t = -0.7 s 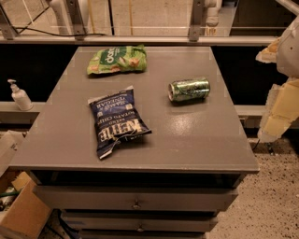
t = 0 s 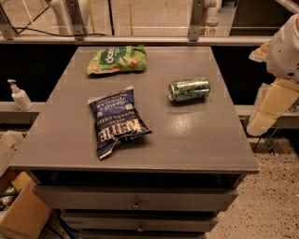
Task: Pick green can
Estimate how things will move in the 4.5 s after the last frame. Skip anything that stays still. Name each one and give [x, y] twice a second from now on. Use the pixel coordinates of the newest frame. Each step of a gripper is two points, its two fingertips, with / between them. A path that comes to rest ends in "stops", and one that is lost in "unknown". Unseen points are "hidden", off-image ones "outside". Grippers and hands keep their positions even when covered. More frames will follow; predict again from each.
green can: [189, 90] [189, 90] [189, 90] [189, 90] [189, 90] [189, 90] [188, 88] [188, 88] [188, 87] [189, 84]
robot gripper: [253, 133]/[250, 56] [237, 123]/[240, 56] [221, 112]/[230, 56] [211, 106]/[222, 57] [203, 105]/[215, 60] [196, 104]/[206, 65] [193, 99]/[200, 72] [194, 97]/[198, 77] [196, 96]/[199, 76] [197, 92]/[201, 72]

